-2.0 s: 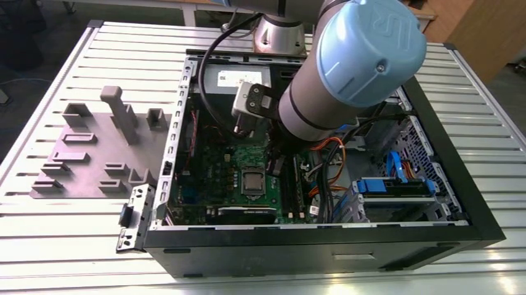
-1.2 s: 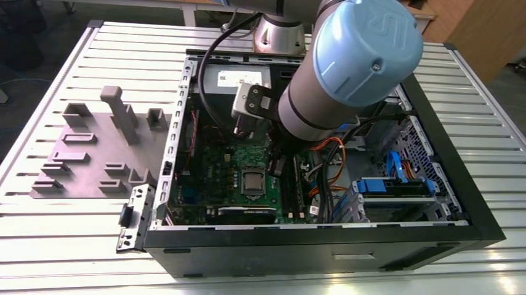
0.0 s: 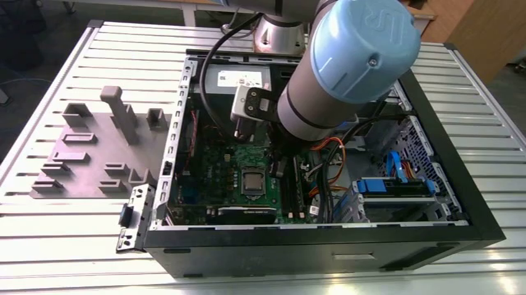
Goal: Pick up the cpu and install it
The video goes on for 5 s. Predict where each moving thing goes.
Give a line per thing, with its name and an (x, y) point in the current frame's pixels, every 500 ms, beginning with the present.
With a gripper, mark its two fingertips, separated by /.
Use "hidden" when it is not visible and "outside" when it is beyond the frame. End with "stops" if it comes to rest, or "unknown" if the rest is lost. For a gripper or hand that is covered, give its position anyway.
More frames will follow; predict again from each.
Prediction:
gripper: (274, 157)/(274, 158) (275, 158)/(275, 158) (275, 158)/(275, 158) (275, 158)/(275, 158) (275, 159)/(275, 159) (275, 164)/(275, 164) stops

